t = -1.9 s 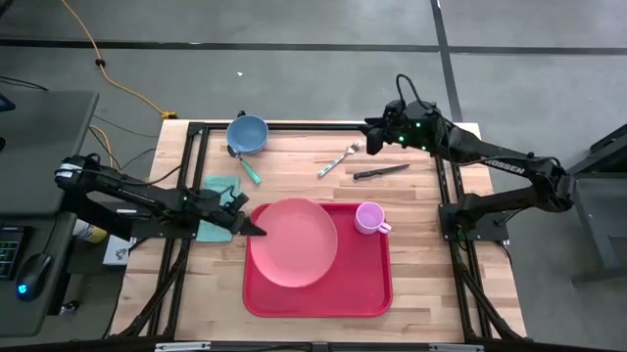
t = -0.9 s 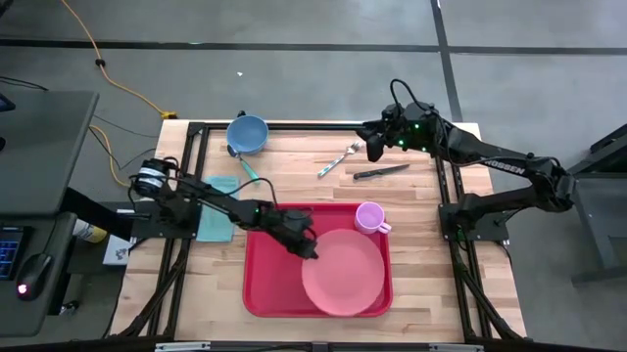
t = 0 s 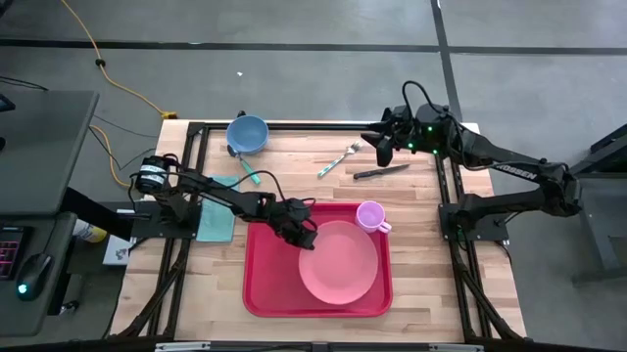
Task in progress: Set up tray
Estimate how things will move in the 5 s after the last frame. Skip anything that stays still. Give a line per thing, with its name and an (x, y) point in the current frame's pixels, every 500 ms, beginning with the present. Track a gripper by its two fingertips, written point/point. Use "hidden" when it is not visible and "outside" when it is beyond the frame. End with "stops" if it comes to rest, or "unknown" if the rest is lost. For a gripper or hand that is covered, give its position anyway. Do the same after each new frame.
robot's left gripper: (313, 249)/(313, 249) (317, 253)/(317, 253) (316, 252)/(319, 253) (315, 250)/(322, 255) (310, 249)/(318, 255) (302, 243)/(311, 250) (297, 237)/(305, 245) (285, 189)/(292, 204) (234, 116)/(245, 133) (215, 90)/(229, 99) (217, 108)/(229, 115)

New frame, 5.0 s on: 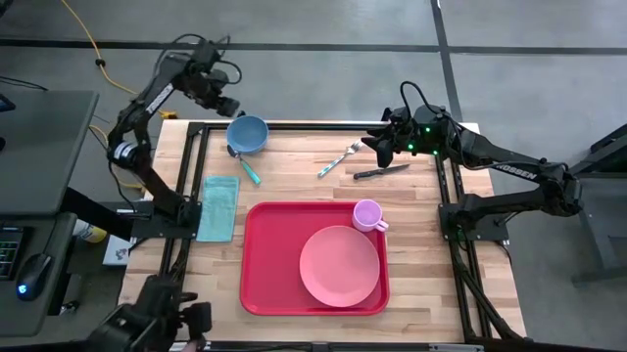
blue bowl: (247, 135) (247, 135) (247, 135) (247, 135) (249, 134) (252, 133) (256, 132) (270, 153) (290, 186) (313, 221) (327, 235)
robot's left gripper: (217, 108)/(229, 115) (222, 113)/(233, 120) (229, 117)/(238, 125) (235, 120)/(243, 128) (238, 122)/(240, 124) (237, 127)/(237, 127) (248, 120)/(248, 120) (261, 123)/(261, 123) (286, 164)/(286, 164) (312, 200)/(312, 200) (327, 208)/(327, 208)
robot's right gripper: (361, 139)/(366, 132) (361, 139)/(366, 132) (361, 137)/(367, 131) (361, 137)/(367, 131) (361, 137)/(367, 131) (362, 135)/(368, 129) (363, 137)/(369, 131) (363, 137)/(369, 131) (369, 133)/(376, 127) (396, 107)/(405, 103) (412, 104)/(421, 100)

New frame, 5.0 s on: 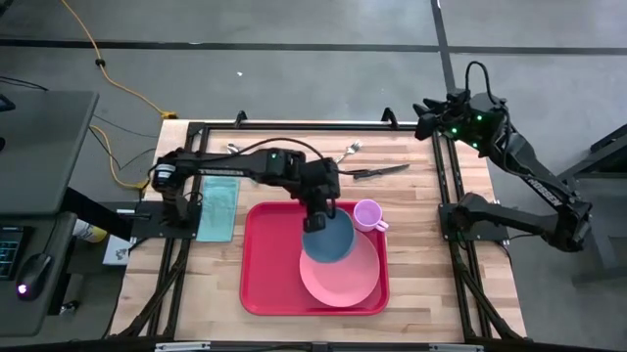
blue bowl: (327, 235) (331, 242) (336, 250) (342, 258) (346, 264) (346, 266) (346, 266) (345, 266) (349, 264) stops
robot's left gripper: (327, 208)/(327, 208) (331, 215)/(331, 215) (338, 228)/(338, 228) (345, 230)/(345, 230) (342, 240)/(342, 241) (343, 242)/(343, 242) (343, 242)/(343, 242) (342, 240)/(342, 240) (344, 238)/(344, 238) (346, 235)/(346, 240) (348, 229)/(347, 235)

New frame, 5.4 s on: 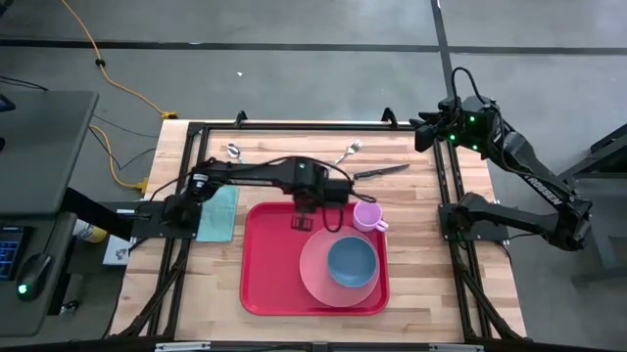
robot's left gripper: (307, 196)/(306, 203) (269, 152)/(270, 159) (231, 151)/(233, 157) (220, 194)/(220, 199) (212, 227)/(211, 233) (210, 247)/(208, 254) (218, 248)/(218, 254) (229, 250)/(230, 256) (230, 243)/(231, 249) (230, 238)/(232, 252) (226, 230)/(228, 245)

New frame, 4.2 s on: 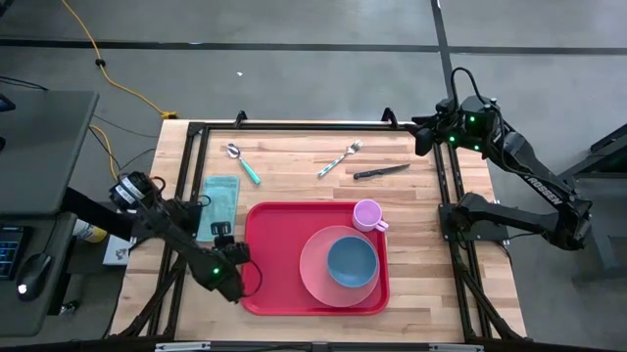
teal cloth napkin: (218, 208) (218, 208) (218, 208) (218, 208) (218, 208) (218, 207) (218, 205) (218, 206) (218, 208) (221, 205) (241, 218)
robot's left gripper: (233, 239)/(234, 247) (228, 235)/(231, 251) (225, 228)/(227, 243) (223, 226)/(226, 241) (224, 225)/(227, 240) (220, 219)/(224, 233) (221, 221)/(224, 232) (224, 231)/(224, 231) (218, 228)/(218, 228) (231, 218)/(231, 218) (256, 226)/(256, 226)

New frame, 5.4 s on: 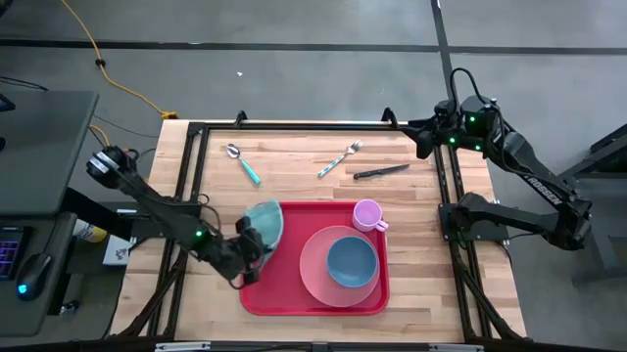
teal cloth napkin: (261, 231) (270, 241) (273, 247) (275, 253) stops
robot's left gripper: (273, 250)/(273, 250) (277, 269)/(277, 269) (279, 277)/(279, 277) (280, 282)/(280, 282) (282, 280)/(283, 289) (288, 290)/(288, 300) (304, 271)/(303, 279) (304, 220)/(304, 226) (276, 172)/(277, 175) (270, 158)/(271, 163) (244, 131)/(246, 136)
robot's right gripper: (401, 128)/(407, 123) (401, 130)/(407, 124) (401, 131)/(407, 124) (401, 131)/(407, 125) (401, 132)/(407, 126) (401, 132)/(407, 125) (401, 133)/(406, 126) (400, 134)/(406, 128) (401, 129)/(406, 124) (387, 107)/(393, 105) (360, 106)/(365, 101)

